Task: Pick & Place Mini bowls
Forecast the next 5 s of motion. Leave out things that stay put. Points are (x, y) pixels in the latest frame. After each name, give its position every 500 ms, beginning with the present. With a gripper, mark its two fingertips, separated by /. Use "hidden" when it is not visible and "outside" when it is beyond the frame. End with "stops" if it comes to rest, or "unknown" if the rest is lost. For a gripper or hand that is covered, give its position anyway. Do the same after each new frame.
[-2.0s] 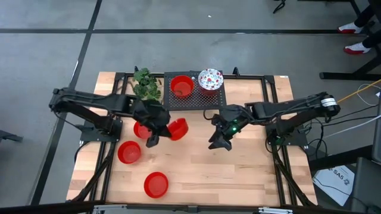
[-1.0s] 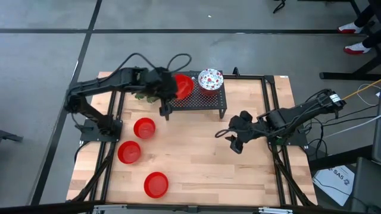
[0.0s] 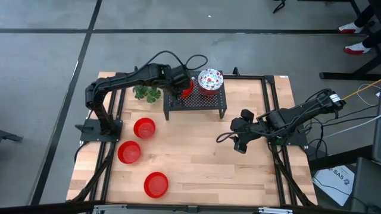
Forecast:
robot's left gripper: (182, 93)/(182, 93) (183, 91)/(183, 92) (185, 85)/(186, 91) (191, 81)/(192, 87) (191, 82)/(193, 88) (191, 82)/(192, 89) (192, 78)/(194, 85) stops
robot's right gripper: (228, 137)/(231, 128) (229, 137)/(231, 128) (229, 137)/(231, 128) (227, 140)/(230, 131) (226, 139)/(228, 130) (227, 142)/(225, 132) (236, 136)/(233, 127) (239, 130)/(237, 120) (241, 130)/(240, 120) (243, 126)/(242, 116) (238, 122)/(239, 113)

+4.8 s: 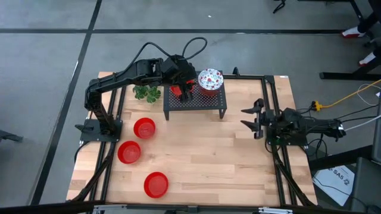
robot's left gripper: (194, 77)/(196, 83) (187, 83)/(189, 89) (171, 106)/(173, 112) (169, 116)/(171, 121) (167, 116)/(170, 122) (150, 126)/(153, 132) (152, 132)/(154, 137) (150, 136)/(153, 141) (147, 136)/(149, 141) (150, 137)/(151, 139) (153, 141)/(153, 141)
robot's right gripper: (240, 121)/(241, 111) (238, 122)/(238, 113) (238, 125)/(238, 116) (238, 124)/(238, 115) (238, 124)/(238, 115) (237, 125)/(237, 116) (236, 126)/(236, 117) stops

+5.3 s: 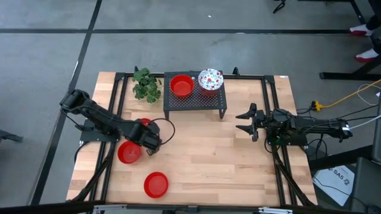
red mini bowl: (143, 128) (138, 115) (132, 92) (130, 70) (145, 56) (161, 52) (173, 61) (183, 71) (182, 80) stops
robot's left gripper: (151, 138)/(151, 138) (146, 123)/(146, 123) (139, 98)/(139, 98) (142, 78)/(142, 78) (154, 65)/(154, 65) (167, 60)/(168, 60) (181, 70)/(181, 70) (184, 82)/(184, 82) (185, 92)/(185, 92) (184, 92)/(184, 92) (183, 87)/(183, 90)

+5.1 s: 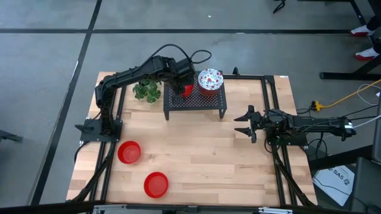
robot's left gripper: (183, 86)/(184, 90) (184, 89)/(184, 93) (184, 90)/(184, 91) (186, 95)/(186, 95) (187, 90)/(187, 90) (187, 94)/(187, 94) (180, 90)/(180, 90) (175, 100)/(175, 100) (176, 110)/(176, 110) (171, 126)/(171, 126) (159, 150)/(159, 150)

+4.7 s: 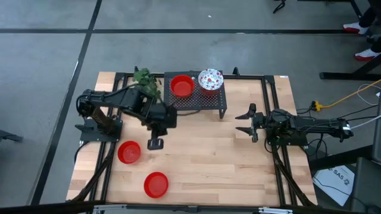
red mini bowl: (129, 152) (129, 152) (129, 152) (129, 152) (129, 152) (129, 152) (129, 152) (129, 151) (131, 150) (137, 143) (143, 136)
robot's left gripper: (167, 134)/(167, 134) (151, 162)/(151, 162) (136, 179)/(136, 179) (131, 175)/(131, 175) (130, 164)/(132, 171) (130, 159)/(133, 165) (132, 160)/(135, 166) (134, 162)/(134, 162) (136, 165)/(136, 165) (139, 163)/(139, 163) (147, 150)/(147, 150)

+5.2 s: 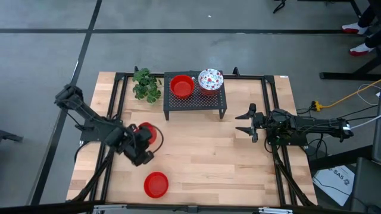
red mini bowl: (145, 134) (148, 119) (150, 105) (153, 86) (164, 72) (178, 75) (183, 82) (181, 84) stops
robot's left gripper: (150, 144)/(150, 144) (154, 130)/(154, 130) (158, 115)/(158, 115) (159, 93)/(159, 93) (165, 80)/(165, 80) (178, 87)/(178, 87) (180, 94)/(180, 94) (178, 93)/(178, 93) (177, 92)/(176, 94) (180, 89)/(178, 95) (180, 95)/(179, 97)

